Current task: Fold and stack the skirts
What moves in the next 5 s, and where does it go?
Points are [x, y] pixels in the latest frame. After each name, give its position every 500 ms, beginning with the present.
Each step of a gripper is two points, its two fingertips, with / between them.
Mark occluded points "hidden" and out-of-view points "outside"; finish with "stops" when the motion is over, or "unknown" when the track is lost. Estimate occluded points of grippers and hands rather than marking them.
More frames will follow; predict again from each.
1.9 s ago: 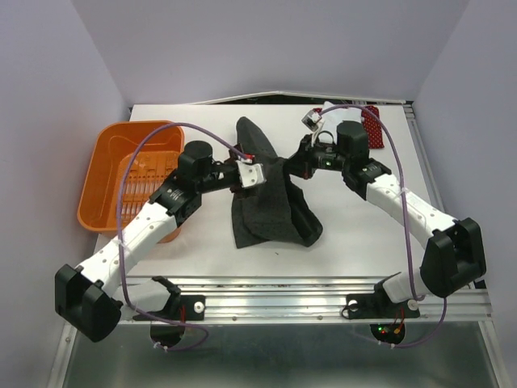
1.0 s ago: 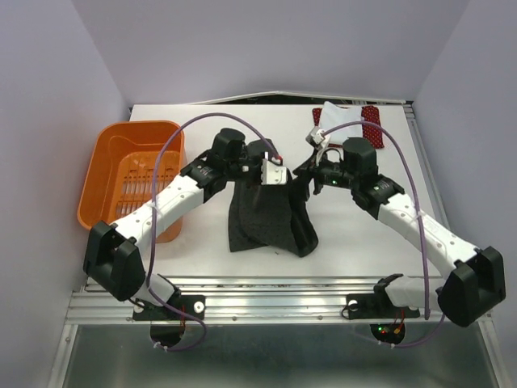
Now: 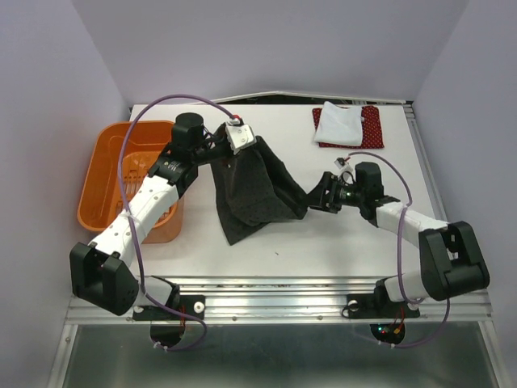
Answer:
dark grey dotted skirt: [253, 188] [259, 188] [276, 189] [289, 196] [295, 207] [295, 207] [295, 207] [293, 206] [292, 206] [287, 202] [278, 191]
robot's left gripper: [253, 144]/[253, 144] [248, 136]/[248, 136] [223, 114]/[223, 114] [230, 203]/[238, 226] [278, 202]/[282, 221] [317, 208]/[325, 219] [308, 201]/[308, 201] [300, 168]/[313, 183] [305, 200]/[316, 211] [293, 185]/[293, 185] [283, 164]/[283, 164]
robot's right gripper: [299, 200]/[309, 205] [302, 167]/[302, 167] [351, 83]/[351, 82] [333, 208]/[333, 208] [344, 211]/[344, 210] [346, 209]/[346, 208] [345, 204]/[348, 202] [339, 189]/[339, 189] [338, 188]/[338, 188] [326, 193]/[348, 186] [328, 199]/[351, 202]

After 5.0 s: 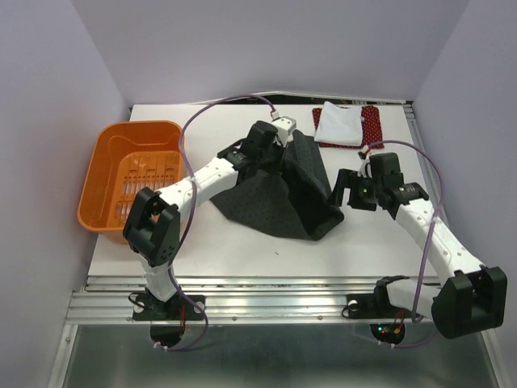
dark grey dotted skirt: [277, 190] [272, 185] [271, 175] [277, 148] [278, 132] [277, 119] [276, 118] [274, 164] [273, 186] [277, 202] [279, 212]
robot's left gripper: [282, 164]/[282, 164] [274, 157]/[274, 157] [271, 155]/[271, 155] [237, 111]/[237, 111] [225, 114]/[225, 114] [224, 76]/[224, 76] [207, 155]/[227, 176] [208, 184]/[219, 204] [226, 190]/[233, 199] [220, 219]/[220, 219] [234, 181]/[236, 186]
robot's right gripper: [328, 201]/[350, 205] [323, 222]/[338, 233] [314, 218]/[318, 221] [349, 144]/[349, 144] [357, 104]/[357, 104] [342, 70]/[342, 70] [337, 159]/[358, 139] [344, 199]/[356, 183] [329, 196]/[336, 192] [342, 226]/[343, 226] [342, 168]/[349, 163]

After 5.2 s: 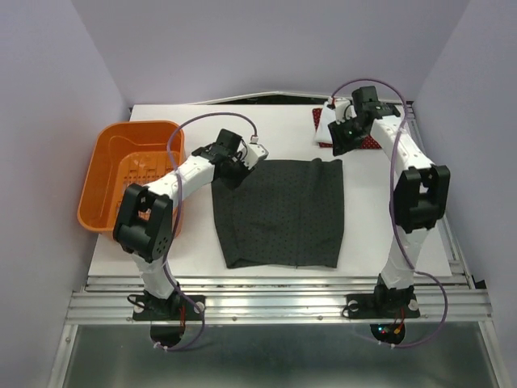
dark grey dotted skirt: [279, 212] [279, 212] [279, 212] [285, 211] [290, 210] [289, 212] [285, 215] [277, 207] [273, 196] stops
robot's left gripper: [236, 182]/[239, 185] [238, 182]/[241, 185] [237, 182]/[241, 185] [233, 186]/[237, 188] [234, 180]/[237, 182] [225, 160]/[234, 167] [244, 198]/[250, 203] [257, 148]/[266, 155] [238, 156]/[250, 173] [235, 233]/[239, 250] [241, 243]/[242, 262]
robot's right gripper: [334, 154]/[341, 151] [326, 158]/[336, 152] [331, 164]/[333, 163] [351, 169]/[351, 169] [353, 162]/[363, 154] [351, 188]/[356, 184] [355, 232]/[358, 227] [322, 243]/[327, 233] [339, 226]/[341, 206] [335, 225]/[334, 208] [342, 244]/[336, 229]

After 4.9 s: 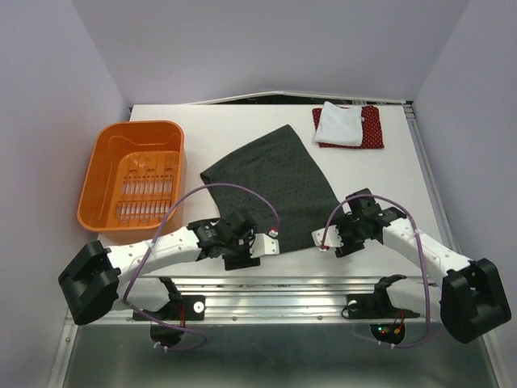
dark grey dotted skirt: [273, 196] [273, 196] [275, 196] [278, 203] [280, 209] [282, 212] [283, 212] [291, 211] [299, 211] [304, 211] [304, 211]
robot's left gripper: [240, 244]/[241, 263] [243, 249]/[243, 263] [245, 251]/[245, 251] [239, 250]/[239, 250] [225, 226]/[225, 226] [225, 202]/[225, 202] [220, 188]/[229, 201] [233, 190]/[236, 194] [234, 217]/[234, 217] [241, 217]/[243, 220] [277, 232]/[277, 232]
robot's right gripper: [343, 245]/[337, 229] [339, 233]/[339, 233] [346, 227]/[346, 227] [352, 216]/[352, 216] [324, 181]/[324, 181] [312, 171]/[312, 171] [306, 165]/[311, 142] [312, 182]/[326, 165] [328, 206]/[338, 197] [329, 175]/[341, 165] [301, 186]/[312, 179]

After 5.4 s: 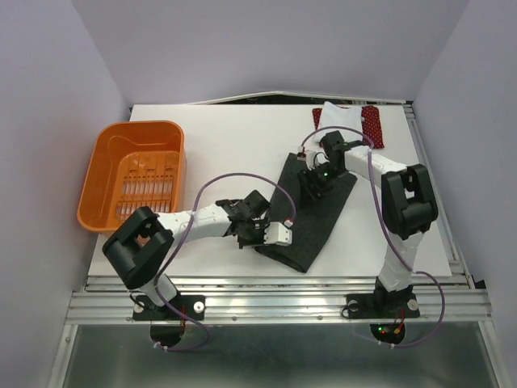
dark grey dotted skirt: [305, 211] [304, 211] [304, 211] [302, 211] [300, 210] [299, 210] [299, 210] [300, 210] [300, 209] [291, 215] [283, 220]
robot's left gripper: [255, 243]/[255, 243] [261, 203]/[259, 230] [267, 245]/[260, 261] [269, 243]/[261, 257] [268, 227]/[265, 250] [249, 165]/[255, 171] [278, 173]/[283, 175] [278, 172]/[283, 173] [278, 172]/[283, 174] [274, 181]/[280, 183] [269, 185]/[273, 186]
robot's right gripper: [300, 207]/[310, 202] [297, 209]/[307, 204] [295, 207]/[305, 202] [285, 213]/[295, 207] [295, 193]/[309, 181] [300, 236]/[308, 220] [282, 254]/[288, 232] [274, 263]/[280, 241] [274, 253]/[277, 247] [266, 246]/[266, 246] [263, 254]/[263, 254]

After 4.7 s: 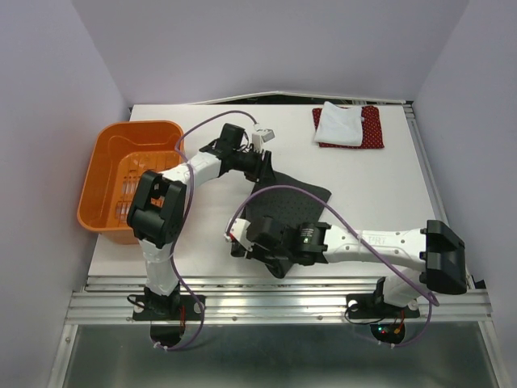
dark grey dotted skirt: [283, 220] [283, 216] [283, 206] [284, 206] [284, 210] [285, 204] [287, 202] [290, 195] [291, 190] [292, 184] [288, 182]
robot's left gripper: [274, 182]/[279, 184] [265, 196]/[268, 196] [262, 202]/[263, 202] [262, 201]/[263, 201] [265, 173]/[267, 174] [263, 184]/[264, 184] [263, 184]/[263, 184] [263, 184]/[263, 184] [263, 184]/[263, 184] [262, 184]/[262, 184] [255, 180]/[259, 180]
robot's right gripper: [258, 250]/[258, 250] [264, 244]/[264, 243] [271, 209]/[271, 209] [287, 205]/[287, 205] [287, 211]/[287, 211] [283, 195]/[283, 195] [289, 187]/[289, 187] [293, 182]/[293, 182] [291, 171]/[291, 170] [289, 167]/[289, 167] [283, 161]/[289, 142]

